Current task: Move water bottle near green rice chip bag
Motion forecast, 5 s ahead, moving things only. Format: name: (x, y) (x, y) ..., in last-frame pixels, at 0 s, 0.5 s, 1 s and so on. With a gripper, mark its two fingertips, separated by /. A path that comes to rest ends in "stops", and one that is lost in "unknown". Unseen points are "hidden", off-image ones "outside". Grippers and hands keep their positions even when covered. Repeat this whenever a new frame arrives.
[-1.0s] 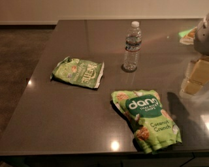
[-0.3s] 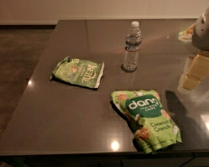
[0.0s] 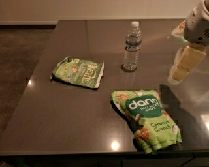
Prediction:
clear water bottle: (132, 48) (132, 48) (132, 48) (132, 48) (132, 48) (135, 47) (139, 47) (143, 49) (151, 56) (151, 63) (150, 69)
robot gripper: (172, 82)/(173, 34) (155, 71)/(162, 29) (143, 63)/(152, 29) (135, 56)/(143, 32) (127, 49)/(134, 34) (131, 48)/(137, 34) (135, 46)/(140, 35) (141, 48)/(145, 37) (148, 55)/(152, 43) (148, 62)/(152, 50) (148, 68)/(151, 55)

